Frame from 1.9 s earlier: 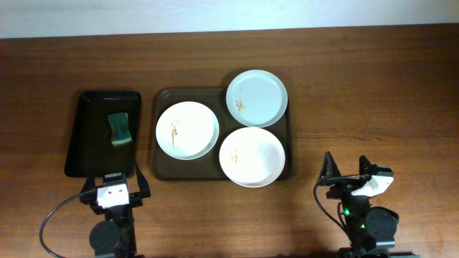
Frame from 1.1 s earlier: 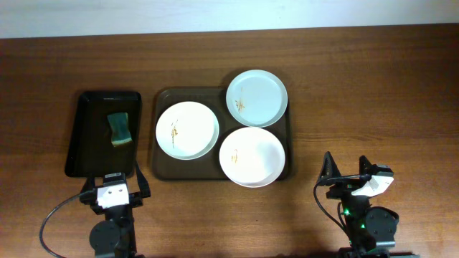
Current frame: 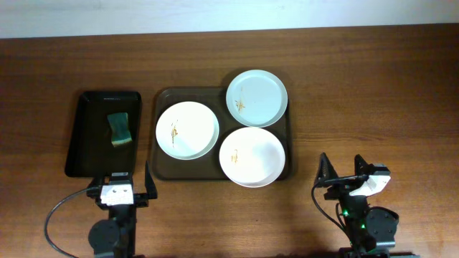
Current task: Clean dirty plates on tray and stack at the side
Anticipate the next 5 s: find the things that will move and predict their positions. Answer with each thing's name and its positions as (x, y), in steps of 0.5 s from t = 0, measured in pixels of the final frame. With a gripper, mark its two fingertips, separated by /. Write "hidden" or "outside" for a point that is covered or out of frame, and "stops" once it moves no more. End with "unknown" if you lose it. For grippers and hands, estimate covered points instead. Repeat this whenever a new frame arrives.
green and yellow sponge: (120, 129) (120, 129) (120, 129) (120, 129) (117, 117) (121, 104) (143, 111) (163, 121) (168, 129) (171, 125) (176, 123)
robot's left gripper: (105, 164)/(145, 161) (94, 110)/(137, 109) (115, 107)/(150, 104) (112, 128)/(125, 124) (122, 129)/(122, 129) (124, 100)/(124, 100) (131, 99)/(131, 99) (174, 118)/(174, 118) (173, 109)/(173, 109) (182, 126)/(182, 126) (167, 139)/(167, 139)
robot's right gripper: (323, 154)/(355, 155) (324, 133)/(360, 133) (301, 94)/(334, 98) (257, 112)/(282, 108) (249, 98)/(264, 97) (217, 115)/(231, 116) (210, 120)/(219, 121) (214, 122)/(215, 122) stops

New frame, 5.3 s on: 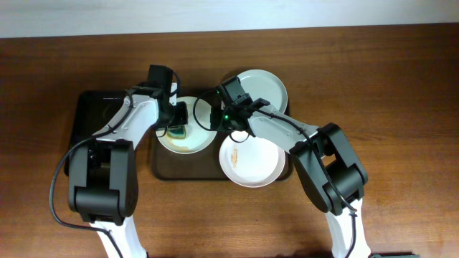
green and yellow sponge: (176, 125) (178, 122) (169, 109) (161, 94) (163, 90) stops
cream white plate: (186, 125) (185, 127) (186, 129) (200, 126) (214, 111) (215, 86) (232, 86) (295, 106) (357, 124) stops
pale blue plate: (257, 98) (257, 98) (257, 98) (257, 98) (257, 98) (257, 98) (257, 98) (257, 98) (257, 98) (257, 98) (258, 88)
robot's left gripper: (180, 122)/(180, 122) (171, 135)/(171, 135) (167, 117)/(167, 117) (164, 83)/(164, 83) (164, 82)/(164, 82) (164, 82)/(164, 82) (164, 82)/(164, 82) (164, 80)/(164, 80) stops
robot's right gripper: (215, 122)/(215, 122) (213, 124)/(213, 124) (214, 124)/(214, 124) (227, 113)/(228, 113) (238, 104)/(238, 104) (239, 94)/(239, 94) (241, 101)/(241, 100) (357, 99)/(357, 100) (378, 139)/(388, 148) (294, 122)/(308, 127) (276, 156)/(285, 159)

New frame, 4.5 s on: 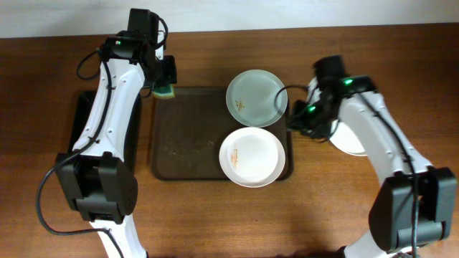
green and yellow sponge: (164, 86) (164, 86) (164, 96) (177, 114) (194, 132) (201, 128) (197, 134) (191, 125) (185, 105) (180, 90) (180, 90)
pale pink plate: (252, 157) (247, 151) (216, 147) (211, 141) (212, 136) (212, 136) (210, 141) (220, 135) (238, 121) (252, 110) (250, 119)
pale blue plate: (257, 98) (258, 87) (260, 79) stops
robot's left gripper: (165, 78)/(165, 78) (165, 78)/(165, 78) (165, 88)/(165, 88) (200, 135)/(200, 135) (199, 127)/(199, 127) (208, 135)/(208, 135) (188, 133)/(188, 133) (198, 93)/(198, 93) (182, 86)/(182, 86) stops
robot's right gripper: (289, 126)/(302, 131) (277, 157)/(284, 160) (242, 149)/(242, 149) (240, 144)/(240, 144) (241, 143)/(241, 143) (242, 143)/(242, 143) (239, 142)/(239, 142) (239, 144)/(239, 144) (280, 129)/(280, 129) (271, 114)/(271, 114) (259, 118)/(259, 118)

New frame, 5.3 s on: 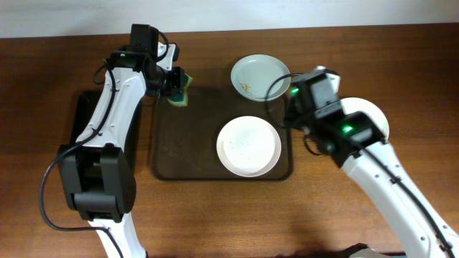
green and yellow sponge: (179, 90) (179, 90) (177, 90) (177, 90) (177, 90) (177, 90) (177, 90) (179, 93) (185, 100) (186, 103) (191, 110)
pale pink plate: (248, 146) (248, 146) (238, 143) (308, 114) (352, 123) (355, 125) stops
pale blue plate: (260, 78) (260, 78) (260, 78) (260, 78) (260, 78) (260, 82) (260, 86) (254, 97) (234, 123) (221, 135) (218, 129)
robot's left gripper: (181, 86)/(181, 86) (180, 86)/(180, 86) (178, 86)/(178, 86) (178, 86)/(178, 86) (178, 86)/(178, 86) (178, 86)/(178, 86) (178, 86)/(178, 86) (178, 86)/(178, 86) (178, 92)/(178, 92) (187, 99)/(187, 99) (188, 99)/(188, 99)
robot's right gripper: (299, 108)/(300, 108) (270, 154)/(281, 157) (267, 151)/(267, 151) (327, 129)/(327, 129) (367, 133)/(382, 149) (285, 54)/(305, 64) (285, 84)/(285, 85) (276, 107)/(276, 107) (242, 122)/(256, 123) (246, 123)/(251, 122) (248, 132)/(248, 132)

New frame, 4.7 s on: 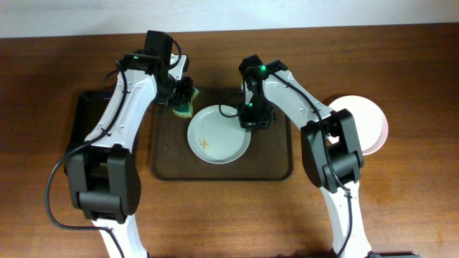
green and yellow sponge: (185, 102) (197, 117) (202, 116) (205, 120) (201, 126) (196, 108) (190, 99) (187, 99) (186, 100) (185, 101) (189, 103)
pale blue plate: (219, 134) (218, 125) (217, 124) (217, 126) (216, 126) (216, 125) (244, 117) (280, 111) (309, 110) (338, 109) (352, 118)
robot's left gripper: (187, 98)/(187, 98) (201, 111)/(201, 111) (207, 110)/(207, 110) (207, 118)/(207, 118) (200, 106)/(200, 106) (221, 120)/(221, 120) (188, 94)/(188, 94) (189, 96)/(189, 96) (188, 97)/(188, 97) stops
robot's right gripper: (248, 130)/(248, 130) (246, 132)/(247, 132) (246, 131)/(246, 131) (245, 131)/(246, 131) (245, 130)/(245, 130) (245, 130)/(245, 130) (262, 107)/(262, 107) (281, 98)/(281, 98) (287, 103)/(287, 104) (344, 102)/(344, 102) (378, 142)/(387, 147)

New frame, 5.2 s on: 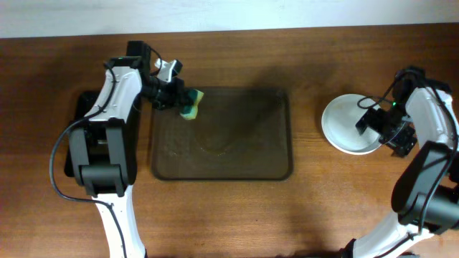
green and yellow sponge: (191, 104) (150, 117) (138, 120) (127, 123) (120, 125) stops
robot's left gripper: (192, 101)/(192, 101) (151, 112)/(151, 112) (101, 117)/(122, 109) (61, 74)/(101, 53) (62, 74)/(102, 53) (62, 74)/(102, 53) (62, 74)/(102, 53) (62, 74)/(102, 54) (63, 117)/(105, 98) (103, 167)/(143, 162) (104, 166)/(145, 162)
robot's right gripper: (363, 134)/(392, 154) (351, 103)/(386, 121) (341, 108)/(376, 124) (375, 118)/(423, 133) (381, 120)/(430, 134) (331, 146)/(369, 143) (328, 154)/(364, 155) stops

